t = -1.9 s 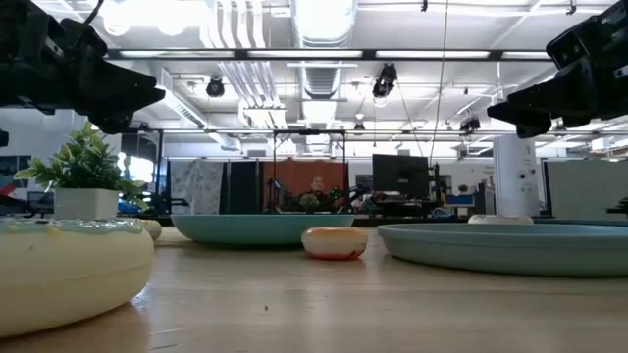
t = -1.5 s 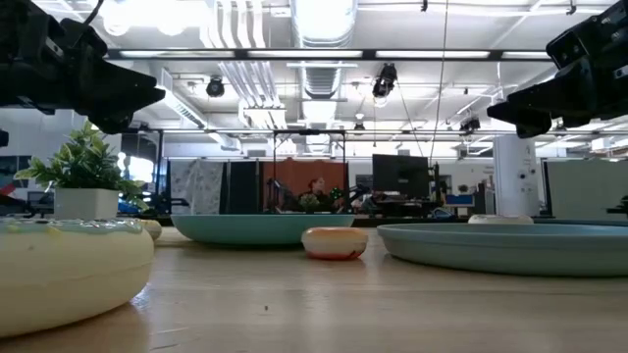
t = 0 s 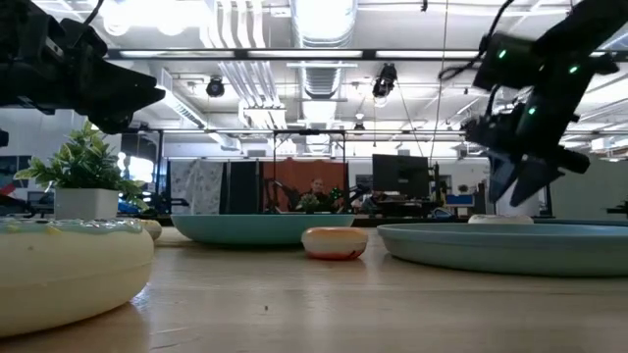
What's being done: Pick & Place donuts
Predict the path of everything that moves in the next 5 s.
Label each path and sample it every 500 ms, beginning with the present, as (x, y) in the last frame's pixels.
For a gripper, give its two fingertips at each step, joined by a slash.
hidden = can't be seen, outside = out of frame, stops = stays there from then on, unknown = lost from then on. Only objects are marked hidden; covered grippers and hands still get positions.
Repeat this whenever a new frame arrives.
purple-iced donut with dark drizzle: (500, 225) (492, 192) (483, 160) (527, 170) (540, 209) (539, 223) (537, 229) stops
robot's left gripper: (161, 103)/(155, 95) (161, 103)/(155, 95) (161, 103)/(155, 95) (161, 103)/(155, 95) (156, 92)/(154, 74) (163, 83)/(162, 66) (151, 71)/(152, 58) (136, 168)/(137, 167) (123, 198)/(123, 202) (127, 203)/(126, 208) (118, 210)/(117, 219)
robot's right gripper: (493, 205)/(510, 207) (502, 233)/(519, 235) (486, 187)/(487, 187) (512, 168)/(513, 172) (529, 198)/(532, 212) (488, 144)/(489, 158) (500, 157)/(501, 164) (506, 168)/(507, 172) (505, 168)/(507, 172) stops

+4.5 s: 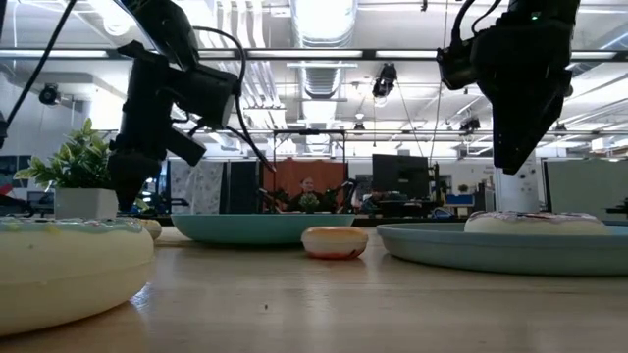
small yellow donut: (141, 228) (141, 228) (141, 228) (138, 225) (156, 200) (240, 160) (230, 198) (232, 218) hidden hidden hidden
robot's left gripper: (127, 203)/(126, 208) (118, 210)/(117, 219) (113, 224)/(110, 232) (120, 224)/(119, 225) (153, 194)/(153, 194) (234, 156)/(234, 156) (222, 194)/(222, 194) (216, 207)/(216, 209) (207, 176)/(208, 178) (120, 193)/(124, 192) (123, 225)/(129, 223)
robot's right gripper: (502, 168)/(508, 172) (500, 167)/(507, 172) (498, 168)/(504, 173) (496, 168)/(503, 173) (496, 168)/(503, 173) (494, 169)/(500, 174) (492, 171)/(498, 175) (492, 170)/(497, 175) (492, 170)/(497, 175) (494, 171)/(497, 177) (487, 170)/(491, 176)

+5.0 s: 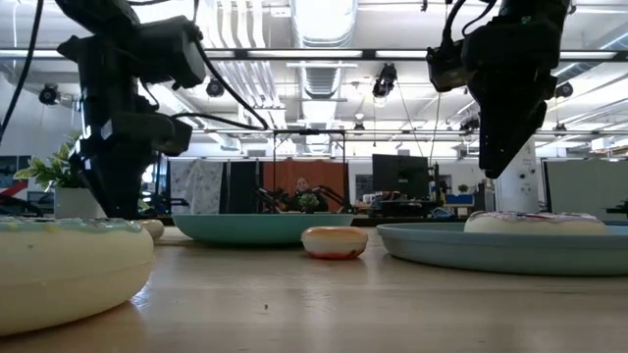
small cream donut: (141, 231) (147, 230) (183, 223) (218, 216) (253, 209) hidden hidden hidden hidden hidden hidden
shallow teal bowl: (263, 229) (265, 229) (271, 229) (277, 229) (284, 229) stops
robot's left gripper: (123, 225)/(129, 223) (138, 215)/(144, 212) (134, 236)/(140, 234) (198, 180)/(198, 180) (249, 213)/(249, 213) (237, 206)/(244, 201) (149, 160)/(150, 155) (14, 185)/outside (13, 223)/outside (45, 241)/(33, 248) (62, 236)/(62, 236)

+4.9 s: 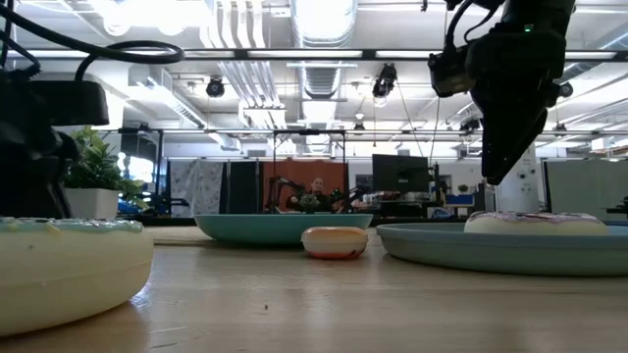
small red donut: hidden (128, 94) (232, 23) (292, 55) (309, 55) (325, 66) (332, 128) (318, 210) (308, 207) hidden hidden
robot's left gripper: (63, 245)/(62, 246) (119, 72)/(119, 72) (223, 9)/(223, 9) (285, 44)/(285, 44) (312, 43)/(312, 43) (312, 63)/(314, 50) (264, 102)/(270, 85) (218, 95)/(225, 79) (203, 99)/(211, 84) (164, 109)/(171, 94) (64, 171)/(67, 156)
robot's right gripper: (488, 176)/(491, 182) (418, 123)/(417, 134) (330, 43)/(322, 51) (325, 38)/(314, 46) (335, 54)/(325, 61) (329, 65)/(328, 65) (341, 143)/(341, 143) (327, 221)/(327, 221) (318, 211)/(324, 220) (330, 188)/(338, 199) (350, 147)/(352, 156)

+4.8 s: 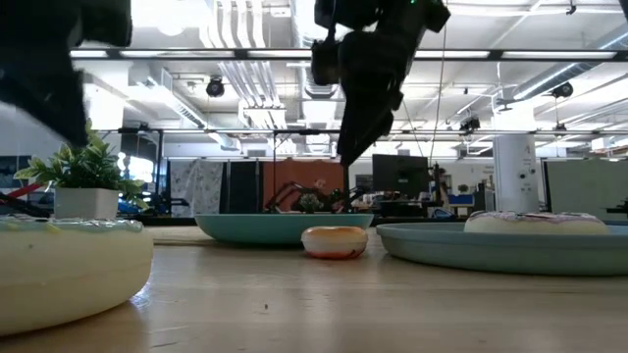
small white donut: hidden hidden hidden hidden hidden (108, 71) (247, 0) (267, 0) (288, 0) (302, 1) (316, 1)
robot's left gripper: (79, 139)/(79, 122) (45, 188)/(27, 176) (41, 228)/outside (32, 273)/outside (34, 292)/(33, 293) (110, 58)/(110, 58) outside outside outside outside outside
robot's right gripper: (344, 154)/(346, 163) (366, 156)/(366, 163) (385, 174)/(384, 179) (380, 173)/(380, 178) (378, 168)/(378, 174) (338, 95)/(334, 105) outside/(309, 14) outside/(299, 3) outside/(304, 10) outside/(309, 6) outside/(313, 3)

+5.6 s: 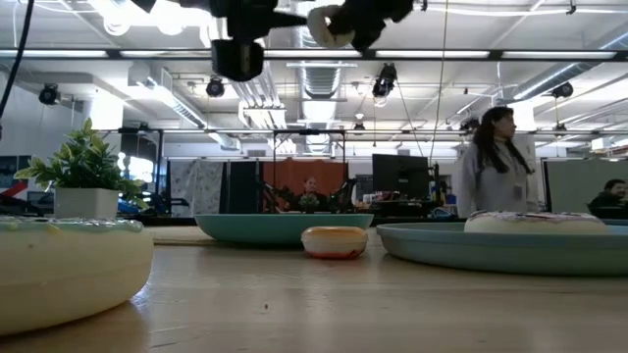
small white donut: (331, 26) (341, 132) (341, 198) (345, 217) hidden hidden hidden hidden hidden hidden hidden
robot's left gripper: (312, 15)/(314, 3) (255, 49)/(259, 39) outside (219, 1)/outside (206, 20)/(210, 8) (210, 143)/(210, 141) (233, 103)/(233, 98) (241, 68)/(244, 61) (239, 61)/(241, 54) stops
robot's right gripper: (332, 35)/(332, 35) (343, 139)/(343, 139) (341, 216)/(341, 216) (340, 212)/(348, 220) (340, 162)/(342, 168) (388, 135)/(387, 145) (439, 104)/(447, 119) (436, 80)/(442, 91) stops

